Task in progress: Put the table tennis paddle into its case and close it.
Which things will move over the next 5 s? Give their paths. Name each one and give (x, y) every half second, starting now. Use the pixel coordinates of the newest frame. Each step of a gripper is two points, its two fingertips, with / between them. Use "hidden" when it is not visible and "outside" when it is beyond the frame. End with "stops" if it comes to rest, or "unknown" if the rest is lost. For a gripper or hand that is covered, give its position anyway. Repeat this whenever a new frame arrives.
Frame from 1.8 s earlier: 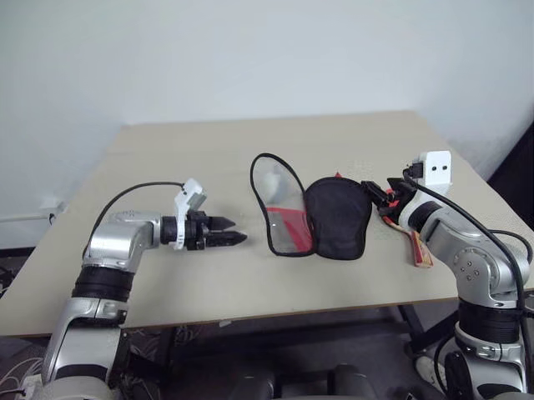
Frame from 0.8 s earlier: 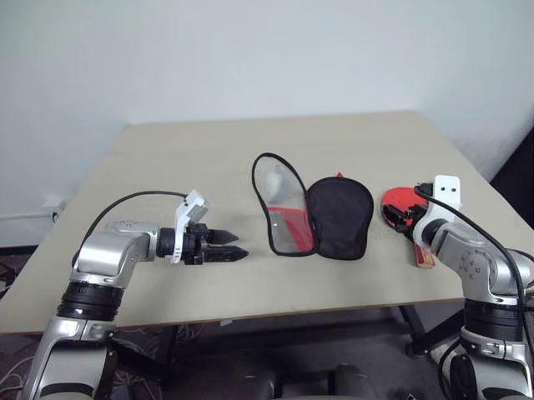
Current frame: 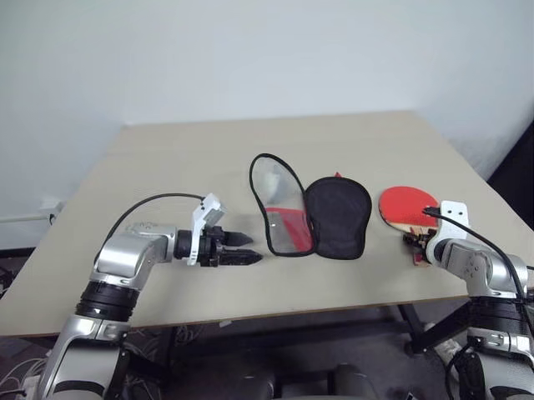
red table tennis paddle: (410, 217) (413, 194) (384, 169) (352, 187) (330, 198) (325, 199) (321, 200) (319, 204) (320, 206) stops
red and black paddle case: (310, 212) (308, 212) (304, 212) (296, 212) (291, 212) stops
blue plush zipper charm: (274, 184) (272, 184) (268, 184) (262, 185) (257, 185) stops
left gripper: (264, 257)/(254, 240) (264, 257)/(254, 240) (266, 256)/(257, 237) (264, 259)/(255, 239) (261, 263)/(252, 242) (263, 263)/(255, 242) (265, 263)/(257, 242) (265, 260)/(257, 241) (262, 250)/(253, 230) (257, 234)/(245, 214) (249, 218)/(235, 200)
right gripper: (404, 237)/(426, 233) (406, 216)/(424, 214) (378, 195)/(394, 192) (347, 205)/(362, 203) (325, 212)/(341, 210) (321, 214)/(337, 212) (317, 216)/(334, 214) (315, 219)/(332, 217) (316, 211)/(336, 210) (320, 195)/(343, 195) (330, 181)/(355, 181)

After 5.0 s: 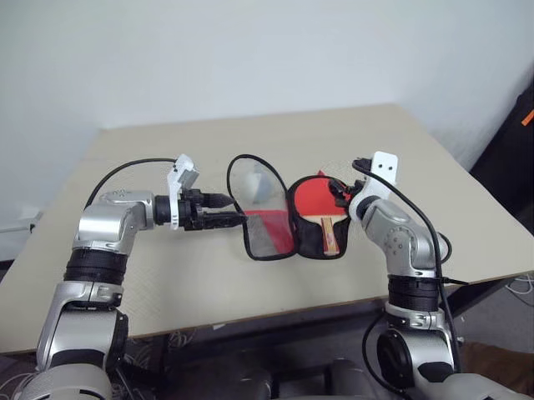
red table tennis paddle: (323, 208) (324, 208) (324, 208) (325, 208) (325, 208) (326, 208) (326, 208) (327, 208) (329, 209) (330, 210) (326, 219)
red and black paddle case: (290, 212) (299, 211) (308, 210) (318, 213) (322, 215) (324, 215) (325, 215) (326, 215) (328, 216) (329, 216) (324, 225)
left gripper: (249, 218)/(235, 200) (268, 220)/(254, 201) (288, 221)/(274, 202) (305, 220)/(290, 206) (305, 221)/(298, 218) (318, 229)/(315, 232) (334, 234)/(329, 238) (335, 235)/(331, 241) (330, 232)/(326, 238) (323, 231)/(319, 237) (310, 243)/(307, 248)
right gripper: (330, 181)/(355, 181) (341, 173)/(366, 175) (351, 165)/(376, 169) (363, 161)/(389, 168) (368, 161)/(394, 170) (366, 163)/(391, 172) (341, 188)/(367, 189) (330, 198)/(355, 192) (338, 190)/(362, 183) (344, 184)/(369, 179) (348, 183)/(374, 178)

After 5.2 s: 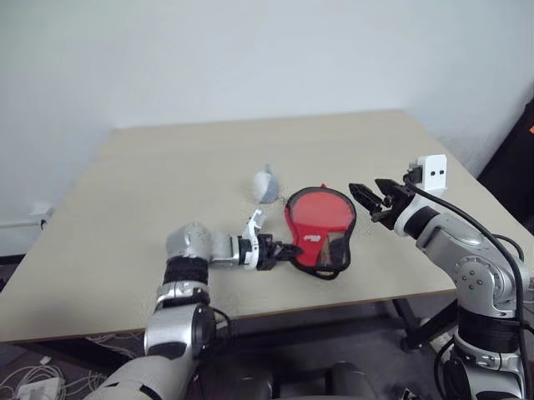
red table tennis paddle: (323, 225) (334, 249) (339, 266) (335, 266) stops
red and black paddle case: (320, 231) (333, 257) (338, 276) (335, 276) stops
blue plush zipper charm: (266, 186) (279, 200) (285, 210) (286, 210) (287, 210) (285, 210) (285, 209) (286, 209) (284, 208) (285, 212) (300, 196)
left gripper: (303, 250)/(300, 254) (317, 283)/(313, 286) (322, 305)/(318, 308) (314, 301)/(310, 305) (311, 287)/(303, 296) (303, 258)/(290, 273) (297, 197)/(291, 202) (306, 197)/(290, 194) (299, 218)/(289, 206) (293, 214)/(290, 210) (307, 198)/(303, 196)
right gripper: (349, 184)/(375, 179) (350, 184)/(376, 180) (352, 185)/(378, 182) (353, 187)/(379, 185) (352, 187)/(378, 185) (345, 198)/(371, 194) (313, 238)/(338, 230) (310, 242)/(333, 233) (310, 242)/(333, 233) (310, 246)/(331, 235) (309, 247)/(328, 235)

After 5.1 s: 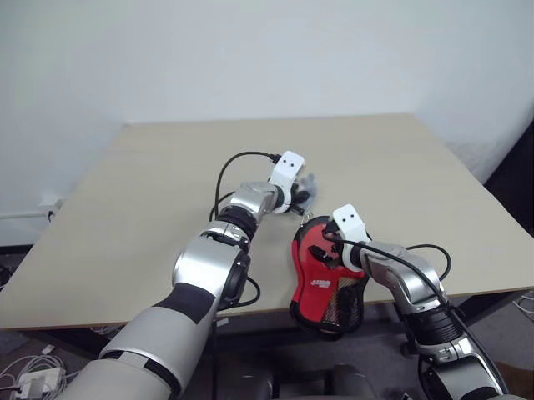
red table tennis paddle: (333, 264) (335, 265) (337, 267) (335, 266) (333, 266) (332, 265) (332, 266) (330, 265) (335, 266) (345, 268) (350, 269)
red and black paddle case: (331, 274) (333, 275) (334, 277) (333, 276) (331, 276) (330, 275) (330, 276) (328, 275) (332, 275) (340, 275) (344, 275)
blue plush zipper charm: (303, 193) (330, 192) (345, 198) (343, 199) (337, 198) (335, 198) (334, 198) (333, 198) (347, 199) (373, 202) (393, 212)
left gripper: (310, 195)/(305, 193) (338, 197)/(332, 192) (355, 203)/(345, 194) (349, 191)/(329, 179) (312, 208)/(299, 196) (324, 254)/(313, 235) (341, 267)/(328, 245) (340, 265)/(326, 242) (342, 266)/(328, 243) (347, 268)/(333, 245) (356, 270)/(342, 246)
right gripper: (309, 248)/(328, 235) (311, 249)/(329, 235) (314, 250)/(331, 237) (314, 253)/(334, 240) (330, 231)/(354, 223) (340, 199)/(365, 195) (333, 192)/(355, 186) (331, 196)/(342, 189) (347, 201)/(353, 194) (371, 209)/(377, 200) (383, 218)/(392, 212)

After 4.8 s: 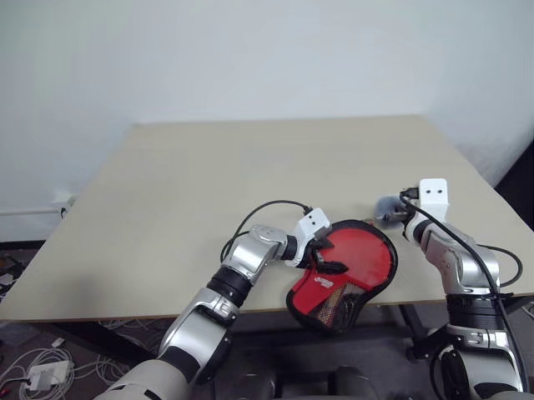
blue plush zipper charm: (391, 212) (395, 212) (401, 214) (413, 242) (424, 269) (426, 296) (414, 310) (409, 306) (413, 289) (393, 307) (375, 337)
left gripper: (349, 268)/(335, 245) (367, 272)/(353, 248) (365, 274)/(350, 249) stops
right gripper: (382, 217)/(390, 212) (385, 218)/(394, 212) (391, 221)/(400, 214) (408, 249)/(416, 242) (425, 277)/(432, 269) (429, 305)/(437, 297) (415, 325)/(425, 317) (408, 317)/(423, 308) (407, 290)/(431, 277) (396, 302)/(416, 290) (381, 325)/(398, 312)

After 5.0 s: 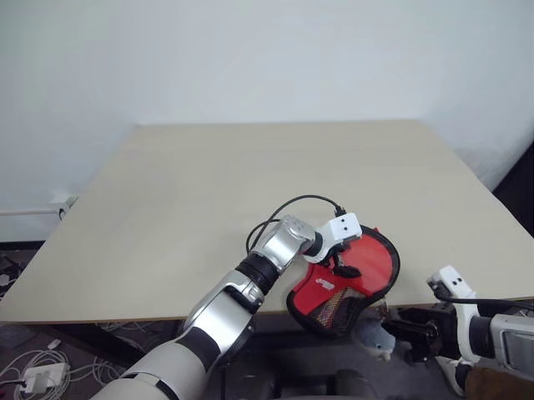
blue plush zipper charm: (375, 337) (375, 328) (373, 327) (378, 332) (383, 336) (358, 373) (349, 383) (357, 371) (344, 388) (324, 380) (340, 371)
left gripper: (361, 274)/(349, 248) (361, 274)/(349, 248) (360, 273)/(349, 247) (361, 274)/(349, 247) (361, 274)/(350, 247) (363, 275)/(351, 248) (362, 275)/(349, 248) (360, 273)/(347, 246) (356, 267)/(344, 242) (335, 252)/(321, 233) (316, 237)/(302, 223)
right gripper: (381, 325)/(398, 312) (375, 334)/(392, 319) (364, 332)/(382, 318) (370, 338)/(386, 326) (376, 345)/(389, 334) (356, 379)/(369, 364) (354, 392)/(364, 368) (355, 388)/(362, 342) (363, 290)/(375, 288) (387, 243)/(411, 238) (373, 248)/(395, 243)

